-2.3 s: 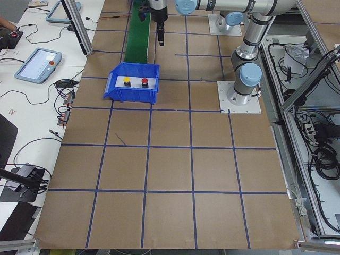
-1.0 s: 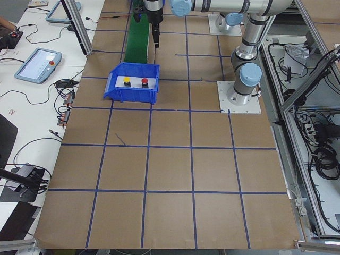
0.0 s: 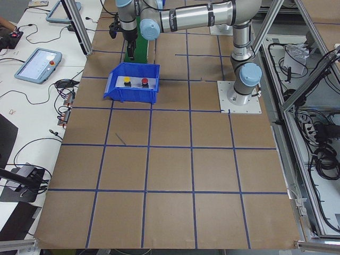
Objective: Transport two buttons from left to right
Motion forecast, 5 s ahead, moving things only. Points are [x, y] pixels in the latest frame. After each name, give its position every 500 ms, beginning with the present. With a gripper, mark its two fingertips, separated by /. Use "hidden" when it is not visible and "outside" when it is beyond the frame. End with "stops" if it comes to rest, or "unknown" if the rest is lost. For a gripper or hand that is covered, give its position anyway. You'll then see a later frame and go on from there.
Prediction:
yellow push button: [127, 82] [127, 82] [127, 82] [127, 82] [127, 82] [128, 75] [129, 64] [130, 53] [132, 50] [133, 53] [135, 55]
robot's left gripper: [126, 66]/[128, 54] [122, 77]/[125, 67] [125, 83]/[127, 72] [126, 85]/[128, 75] [127, 85]/[128, 78] [125, 80]/[126, 75] [127, 66]/[128, 61] [128, 49]/[129, 45] [133, 52]/[133, 48] [135, 55]/[135, 51] [134, 57]/[134, 49]

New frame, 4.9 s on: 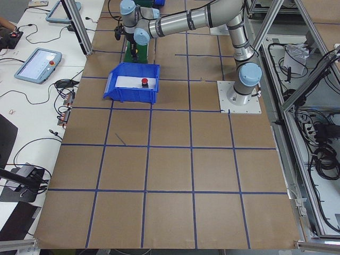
robot's left gripper: [134, 57]/[135, 50] [132, 51]/[132, 40] [137, 61]/[136, 50] [142, 76]/[142, 65] [145, 81]/[145, 70] [145, 83]/[145, 72] [145, 85]/[144, 73] [145, 86]/[145, 75] [145, 88]/[145, 78] [146, 87]/[145, 80] [140, 82]/[140, 78]

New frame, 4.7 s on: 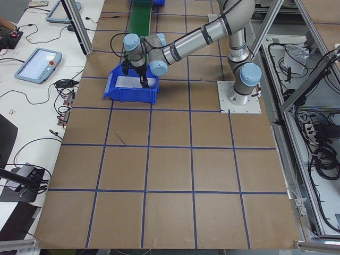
yellow push button: hidden hidden [137, 40] hidden hidden hidden hidden hidden hidden hidden [138, 29]
red push button: [144, 83] [137, 78] [133, 64] [134, 55] [135, 51] [134, 54] [133, 56] [133, 55] [133, 54] [133, 52] [133, 51]
robot's left gripper: [144, 86]/[144, 81] [137, 79]/[137, 74] [132, 59]/[131, 55] [136, 49]/[135, 44] [135, 56]/[136, 52] [134, 59]/[134, 55] [134, 59]/[134, 55] [133, 58]/[134, 48] [139, 55]/[139, 45] [155, 50]/[153, 40] [161, 46]/[158, 36]
robot's right gripper: outside outside outside outside outside outside outside outside [165, 5]/outside [163, 7]/outside outside

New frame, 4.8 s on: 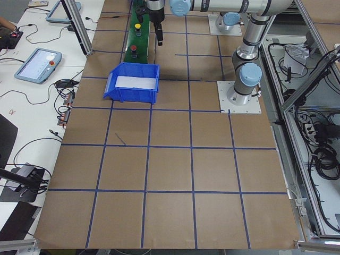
yellow push button: [138, 30] [138, 29] [138, 28] [138, 27] [138, 25] [139, 24] [139, 23] [139, 22] [139, 21] stops
red push button: [133, 52] [134, 50] [134, 49] [134, 48] [134, 46] [134, 45] [135, 44] [135, 42] [135, 41] [135, 40] [135, 38]
robot's right gripper: [160, 3]/outside outside outside outside [148, 1]/[137, 1] stops

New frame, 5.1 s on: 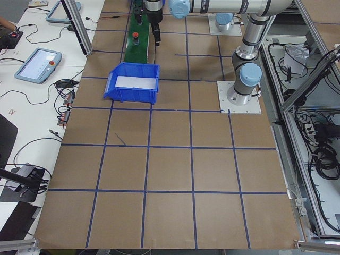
yellow push button: [139, 19] [139, 17] [139, 16] [139, 15] [140, 14] [140, 13] [140, 12] [140, 11] [140, 9] stops
red push button: [135, 38] [135, 37] [136, 36] [136, 35] [136, 33] [136, 32] [136, 31] [137, 29] [137, 28] stops

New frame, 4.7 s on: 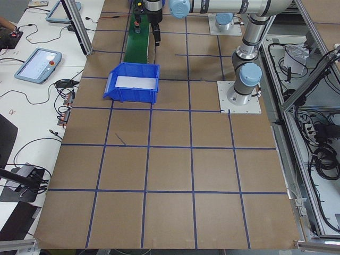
red push button: [137, 27] [137, 26] [138, 25] [138, 24] [138, 23] [138, 22] [138, 20] [138, 19] [138, 18] stops
robot's right gripper: [146, 4]/[135, 3] [146, 6]/[135, 5] [146, 7]/[135, 6] [146, 7]/[135, 7] [144, 8]/[136, 8] [141, 3]/[136, 3] outside outside outside outside outside

